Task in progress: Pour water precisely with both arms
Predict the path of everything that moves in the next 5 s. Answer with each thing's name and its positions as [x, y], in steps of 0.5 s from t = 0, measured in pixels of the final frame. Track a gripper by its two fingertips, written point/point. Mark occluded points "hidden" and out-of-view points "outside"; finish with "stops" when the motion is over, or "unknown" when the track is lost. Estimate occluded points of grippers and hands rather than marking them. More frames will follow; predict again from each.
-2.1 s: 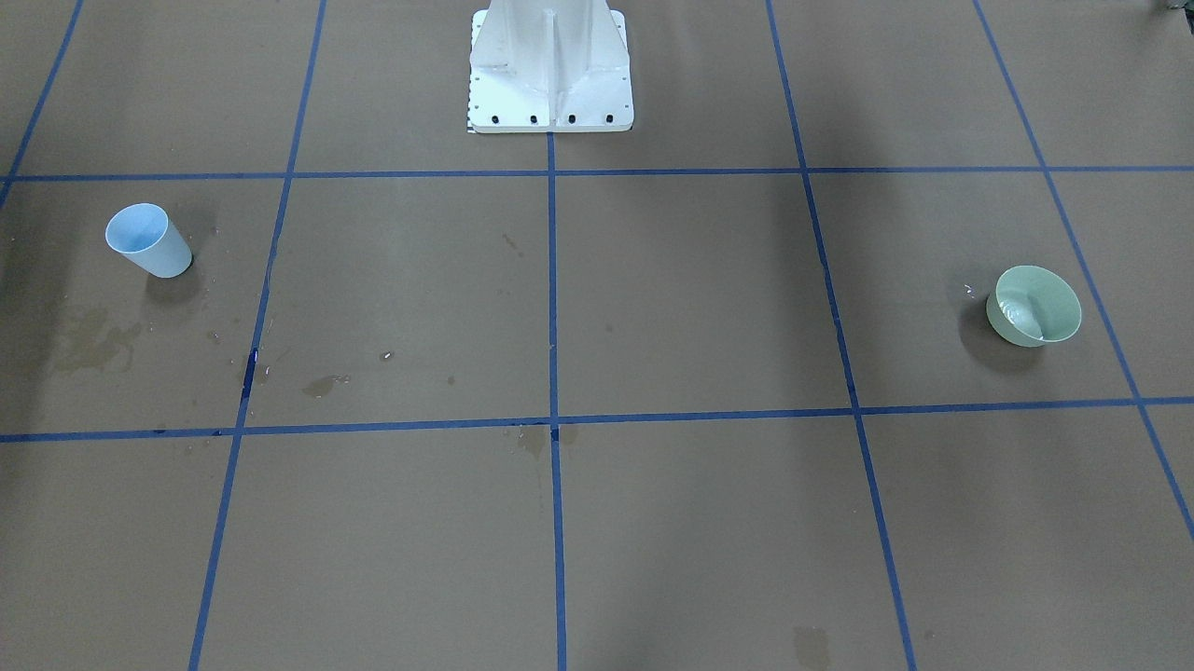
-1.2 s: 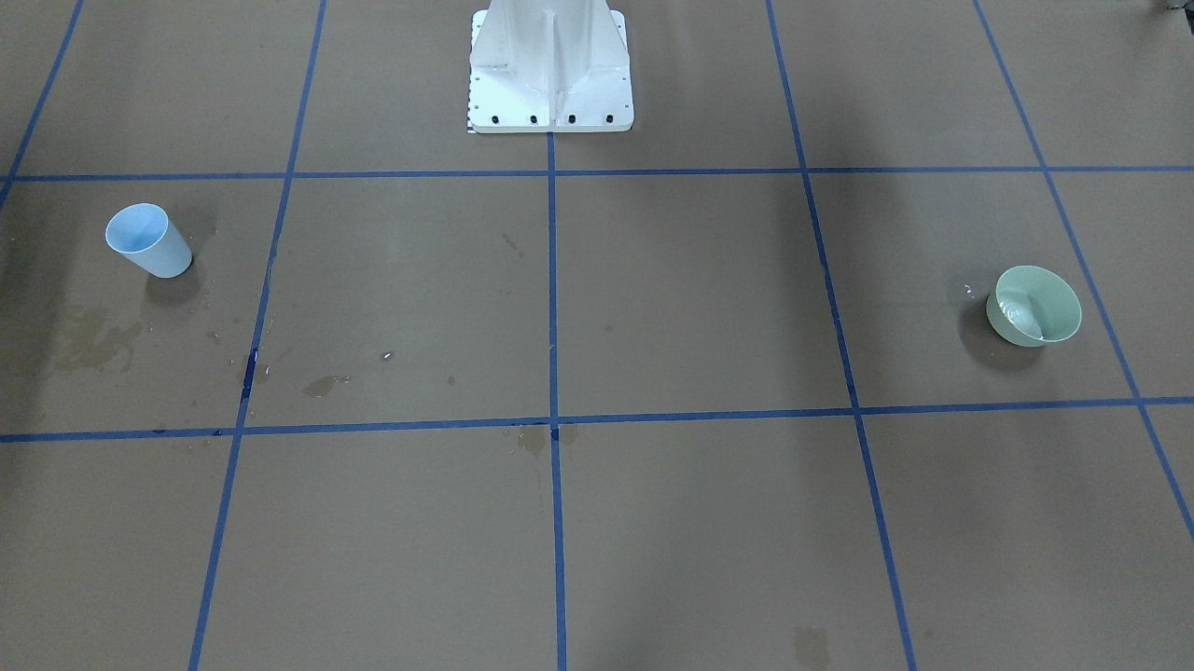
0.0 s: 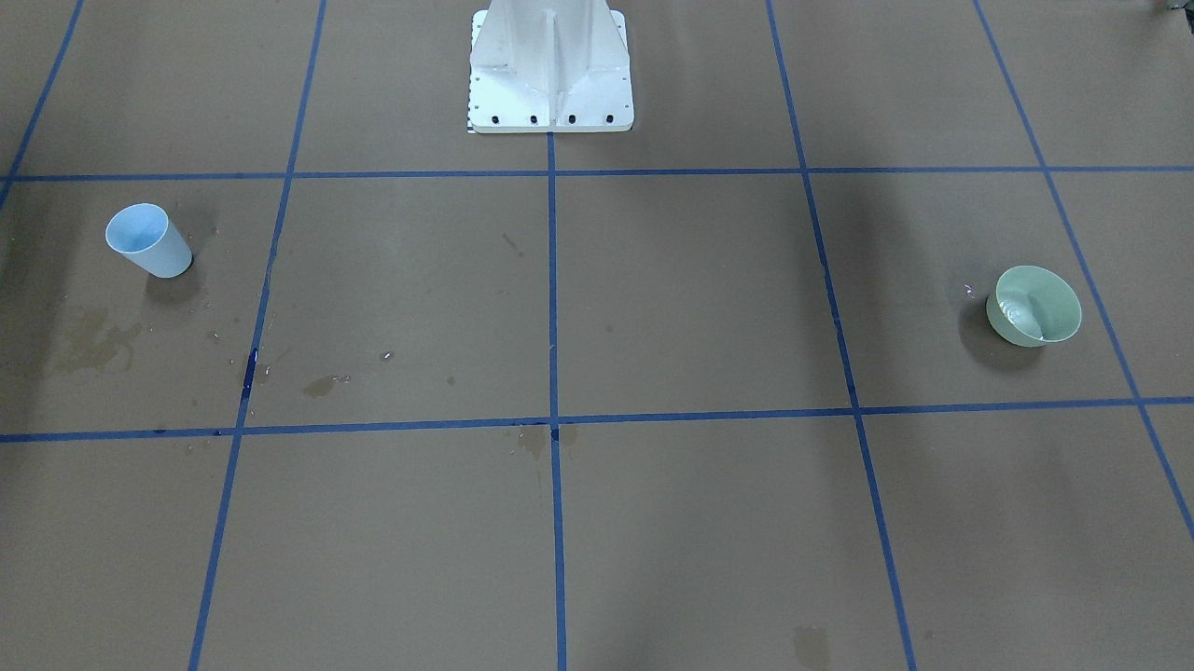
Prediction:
pale green bowl: [1034, 306] [1034, 306] [1034, 306] [1034, 306] [1036, 304] [1038, 302] [1041, 300] [998, 311] [953, 322] [755, 322] [646, 331]
robot's left gripper: outside [1169, 328]/[1114, 332] [1109, 328]/[1054, 330] [1106, 317]/[1051, 316] [1105, 306]/[1055, 303] [1081, 305]/[1066, 304] [1072, 305]/[1071, 305] [1064, 307]/[1062, 307] [1018, 313]/[1016, 314] [775, 311]/[773, 312] [617, 328]/[615, 328]

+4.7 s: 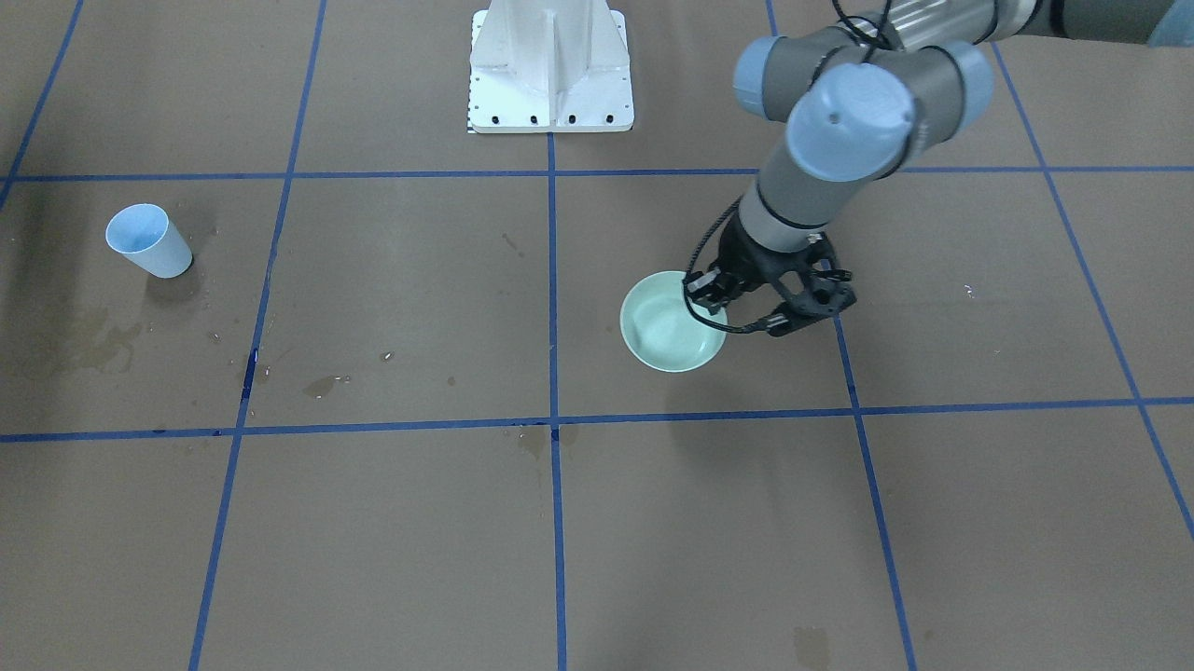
pale green bowl: [674, 321] [633, 337] [592, 353] [551, 369] stops
robot's left gripper: [712, 307]/[710, 308] [588, 340]/[586, 340] [577, 348]/[575, 349] [589, 351]/[587, 352] [605, 344]/[576, 357] [647, 326]/[585, 352] [703, 301]/[637, 325] [716, 302]/[650, 326] stops
robot's right gripper: outside outside outside outside outside outside outside [81, 136]/outside [155, 151]/[78, 124] [190, 177]/[121, 150] [204, 203]/[141, 178]

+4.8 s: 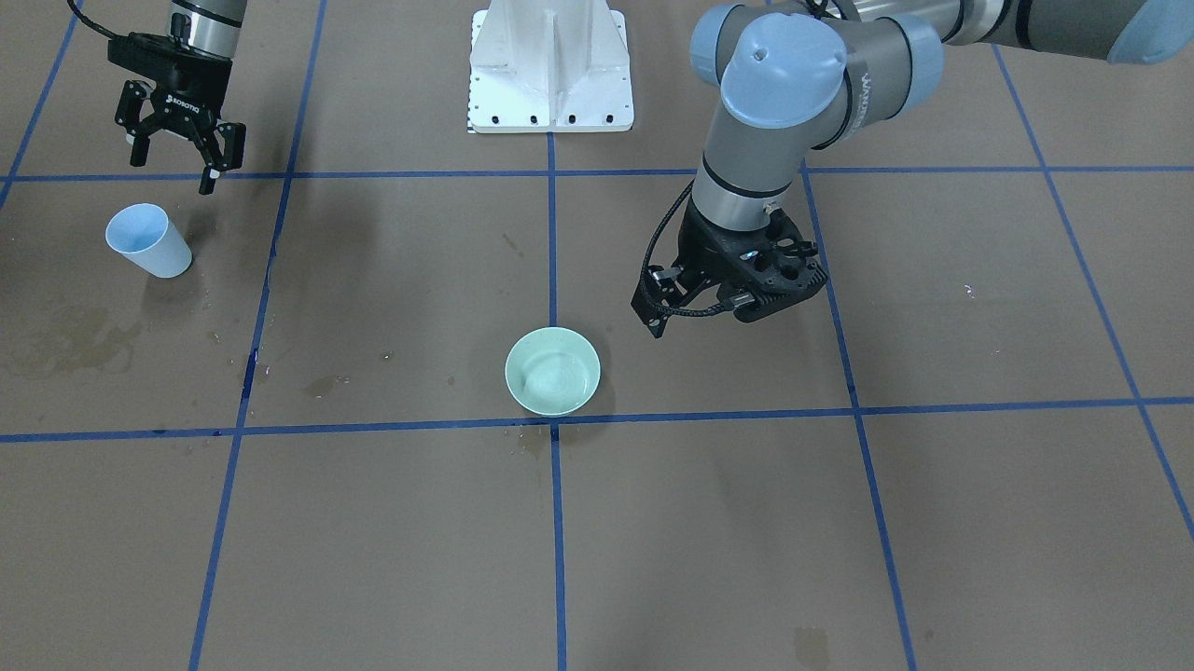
robot's right gripper: [205, 195]/[140, 170] [199, 212]/[137, 188] [193, 226]/[131, 203] [203, 231]/[142, 208] [193, 240]/[132, 215] [186, 253]/[125, 227] [177, 258]/[116, 231] [175, 260]/[115, 233] [175, 261]/[114, 234] [178, 265]/[118, 237] [182, 269]/[121, 241]

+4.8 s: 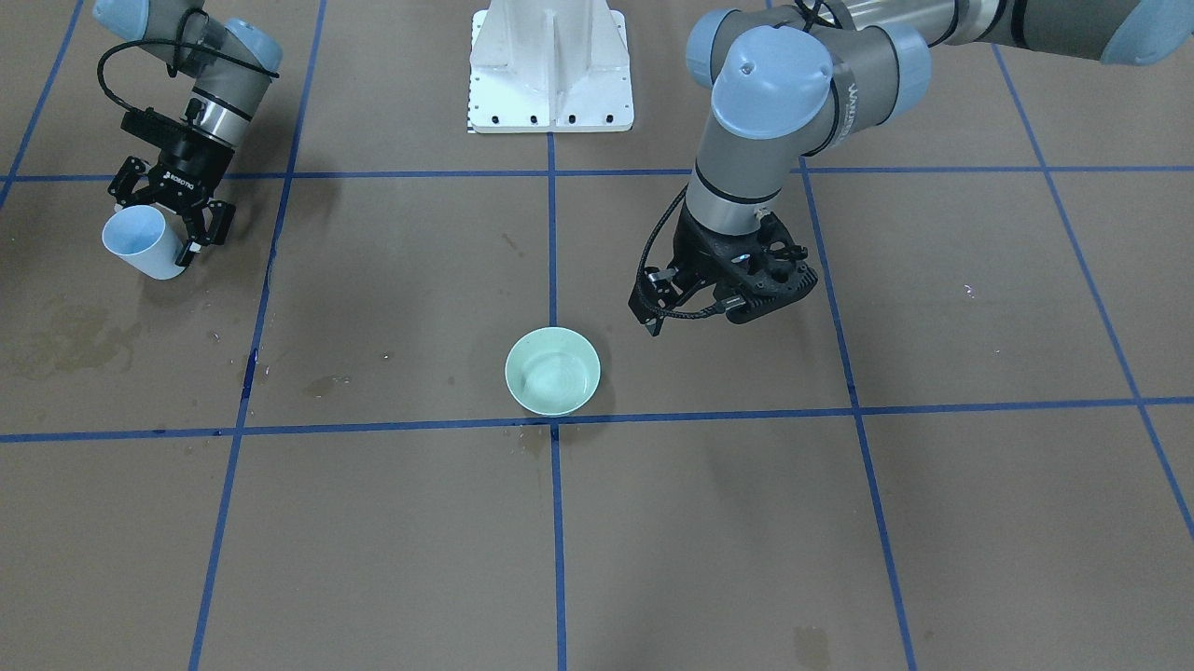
light blue cup: [146, 242] [139, 246] [132, 249] [139, 256] [185, 274] [257, 289] [381, 301] [428, 301] [458, 300] [478, 299] [499, 298]
robot's left gripper: [717, 302]/[654, 327] [717, 302]/[654, 327] [717, 302]/[654, 327] [717, 302]/[653, 327] [716, 301]/[652, 326] [722, 304]/[655, 326] [775, 324]/[703, 338] [864, 346]/[787, 352] [915, 355]/[836, 358] [937, 358]/[858, 361] [941, 358]/[862, 362]
robot's right gripper: [183, 268]/[122, 240] [180, 270]/[119, 242] [167, 275]/[115, 250] [161, 287]/[110, 265] [208, 298]/[147, 292] [311, 301]/[247, 316] [436, 299]/[384, 328] [472, 289]/[426, 321] [507, 292]/[465, 325] [530, 289]/[490, 322] [529, 280]/[492, 313]

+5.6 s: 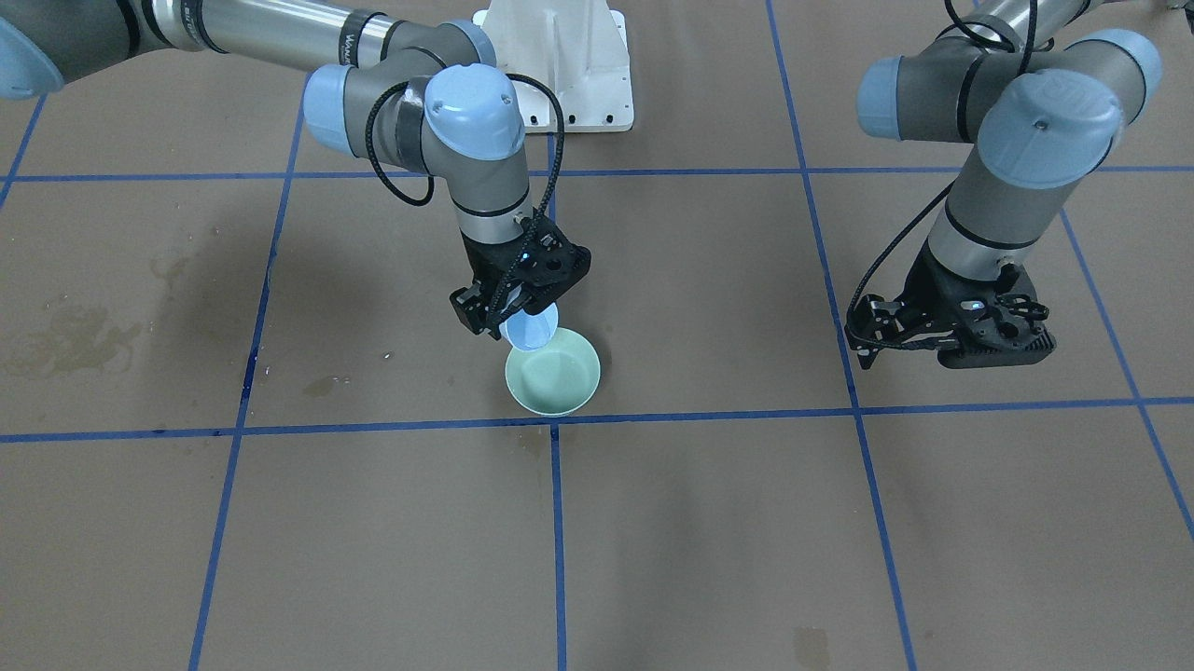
light blue cup: [526, 319] [531, 324] [531, 322] [512, 322] [442, 328] [371, 334] [270, 319] [161, 298] [105, 281] [86, 267] [71, 257]
robot's right gripper: [550, 290]/[512, 323] [554, 294]/[517, 328] [547, 287]/[511, 321] [557, 286]/[519, 321] [554, 309]/[511, 344] [457, 329]/[399, 354] [222, 341]/[155, 342] [151, 321]/[91, 310] [134, 302]/[79, 291] [109, 293]/[56, 282] [96, 285]/[44, 273]

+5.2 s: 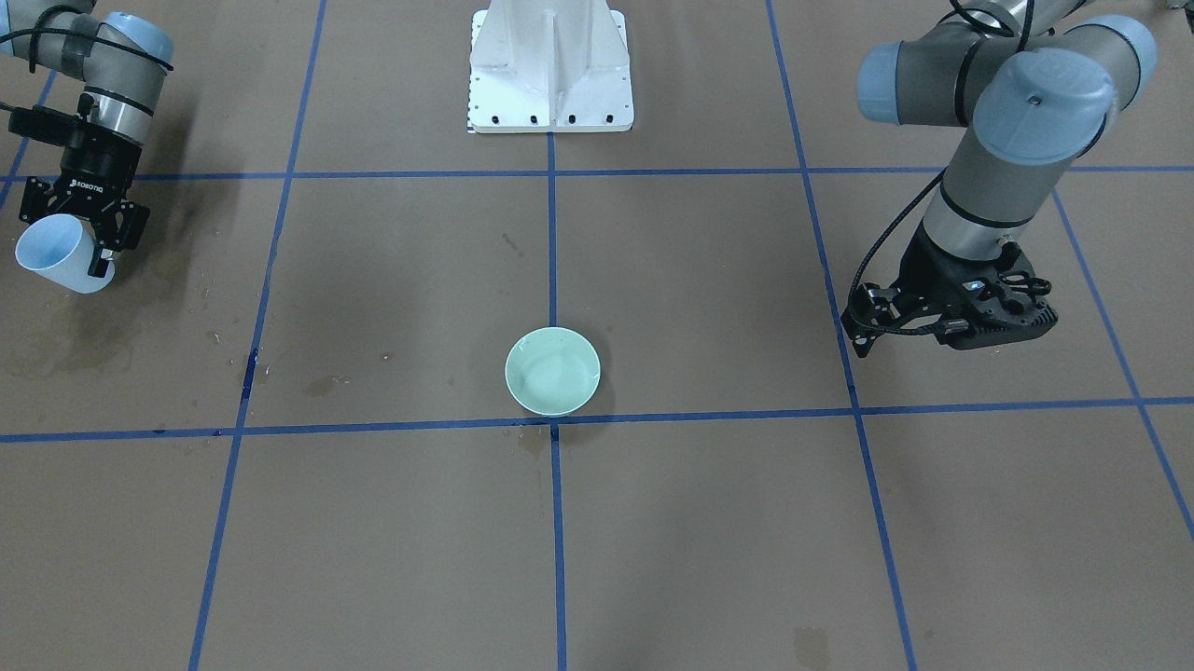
robot's left gripper: [935, 339]/[861, 350] [935, 336]/[861, 347] [938, 332]/[864, 343] [938, 332]/[864, 342] [938, 331]/[864, 342] [938, 331]/[864, 342] [938, 331]/[864, 341] [937, 328]/[862, 339] [936, 328]/[862, 338] [927, 327]/[853, 337] [789, 310]/[719, 316]
robot's right gripper: [94, 282]/[42, 270] [97, 274]/[44, 264] [103, 268]/[50, 258] [99, 265]/[45, 255] [106, 261]/[38, 249] [98, 257]/[29, 246] [82, 250]/[9, 238] [70, 229]/outside [25, 226]/outside outside outside

